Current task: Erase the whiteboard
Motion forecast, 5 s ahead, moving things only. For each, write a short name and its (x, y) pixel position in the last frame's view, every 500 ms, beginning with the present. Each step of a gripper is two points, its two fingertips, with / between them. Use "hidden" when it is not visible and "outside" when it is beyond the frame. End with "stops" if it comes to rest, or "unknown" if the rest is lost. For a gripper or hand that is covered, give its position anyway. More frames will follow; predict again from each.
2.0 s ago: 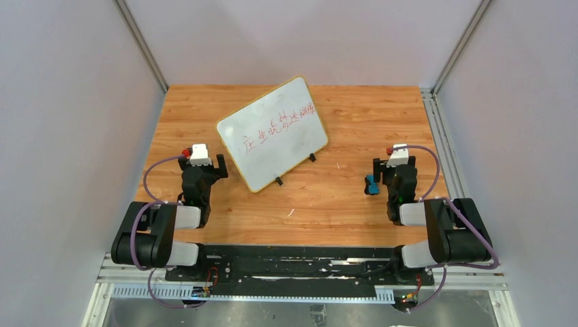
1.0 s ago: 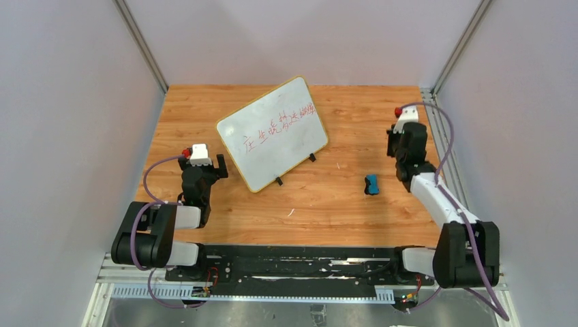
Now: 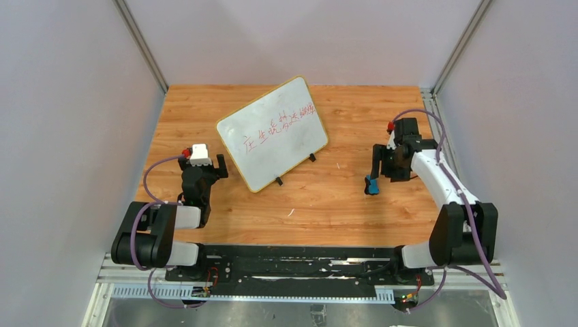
blue eraser: (371, 185) (371, 185) (371, 185) (371, 185) (372, 185) (372, 178) (371, 179) (368, 178) (365, 175) stops
robot's left gripper: (197, 159)/(222, 157) (197, 159)/(222, 157) (197, 159)/(222, 157) (197, 159)/(222, 157) (197, 159)/(222, 157) (194, 157)/(219, 155) (185, 150)/(210, 149) (196, 150)/(213, 154) (208, 151)/(220, 157) (211, 150)/(221, 156) (221, 143)/(231, 150)
robot's right gripper: (372, 178)/(389, 181) (367, 183)/(381, 184) (368, 184)/(378, 186) (369, 187)/(377, 187) (373, 187)/(374, 187) (374, 179)/(375, 179) (373, 180)/(374, 180) (370, 179)/(371, 179) (366, 176)/(366, 176) stops

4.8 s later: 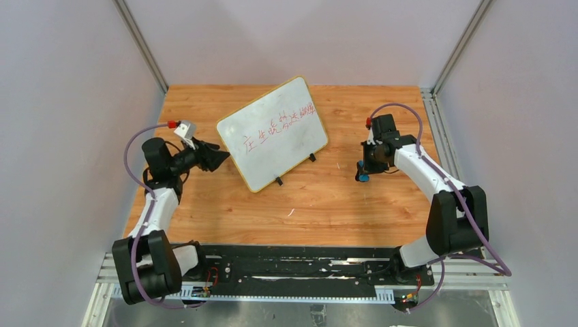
blue eraser: (362, 172) (363, 171) (363, 171) (363, 170) (358, 162) (350, 147) (337, 120) (327, 106) (314, 106) (302, 111) (311, 107)
robot's left gripper: (219, 146)/(229, 153) (223, 140)/(231, 145) (226, 136)/(234, 141) (229, 136)/(234, 139) (233, 138)/(235, 139) stops
robot's right gripper: (364, 173)/(364, 173) (365, 172)/(365, 172) (365, 172)/(366, 172) (365, 172)/(365, 172) (358, 163)/(359, 163) (355, 151)/(355, 151) (338, 120)/(338, 120) (328, 109)/(328, 108) (315, 106)/(316, 106) (303, 113)/(303, 113) (314, 107)/(314, 107)

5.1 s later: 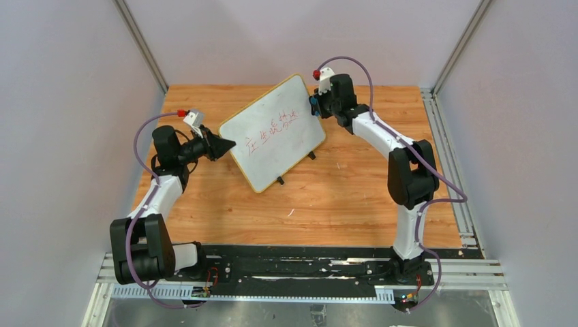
blue eraser: (314, 106) (318, 110) (320, 115) (312, 110) (317, 116) (315, 112) (290, 116) (284, 120) (303, 107) (300, 110) (288, 116)
robot's right gripper: (318, 106)/(318, 106) (319, 112)/(320, 112) (321, 116)/(321, 116) (314, 111)/(314, 111) (319, 118)/(320, 118) (319, 117)/(319, 116) (295, 114)/(295, 114) (283, 124)/(284, 124) (304, 109)/(305, 109) (305, 111)/(305, 111) (279, 124)/(280, 124)

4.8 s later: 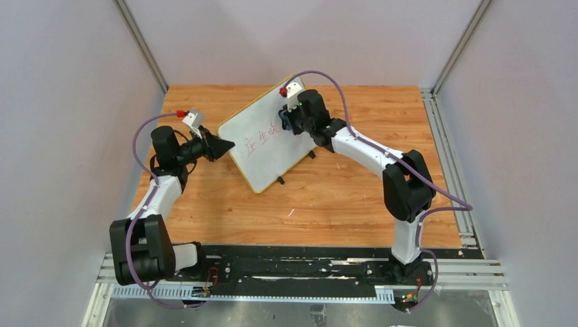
blue eraser: (284, 119) (293, 112) (304, 105) (315, 109) (317, 114) (302, 112) (280, 120) (286, 113) (294, 108) (278, 116) (284, 113)
robot's right gripper: (287, 121)/(287, 121) (283, 122)/(283, 122) (314, 103)/(314, 102) (319, 111)/(319, 111) (323, 121)/(323, 120) (305, 109)/(305, 108) (274, 126)/(274, 126) (291, 113)/(291, 113) (300, 107)/(301, 107) (280, 116)/(280, 116) (281, 116)/(282, 116)

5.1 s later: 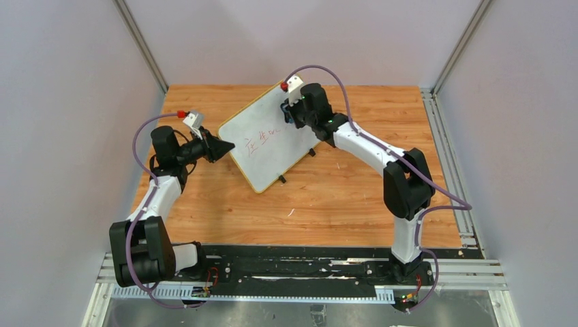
blue eraser: (287, 112) (291, 119) (276, 129) (284, 119) (290, 113) (267, 128) (267, 127) (281, 120) (253, 148) (260, 145) (278, 132)
robot's right gripper: (291, 113)/(291, 113) (301, 120)/(301, 119) (268, 134)/(269, 134) (281, 124)/(281, 124) (295, 112)/(295, 112) (261, 134)/(261, 133) (264, 131)/(265, 131) (290, 116)/(291, 116) (253, 150)/(254, 149) (260, 149)/(260, 149) (289, 128)/(289, 128)

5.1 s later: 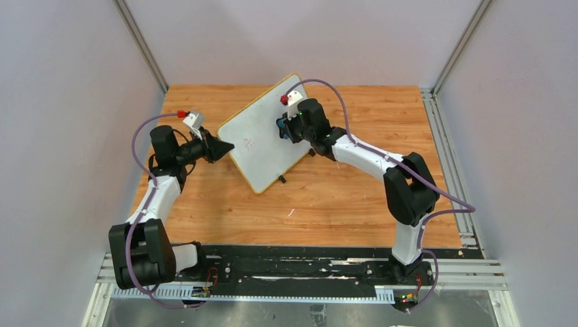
blue eraser: (283, 128) (241, 144) (250, 141) (278, 127) (256, 145) (257, 146) (263, 126) (246, 133) (245, 146) (249, 161) (252, 161)
robot's right gripper: (284, 130)/(284, 129) (243, 146)/(243, 146) (255, 141)/(255, 141) (280, 128)/(281, 128) (247, 159)/(247, 159) (261, 147)/(262, 147) (267, 127)/(268, 127) (247, 136)/(247, 136) (247, 150)/(247, 149) (257, 166)/(257, 166) (255, 160)/(256, 159)

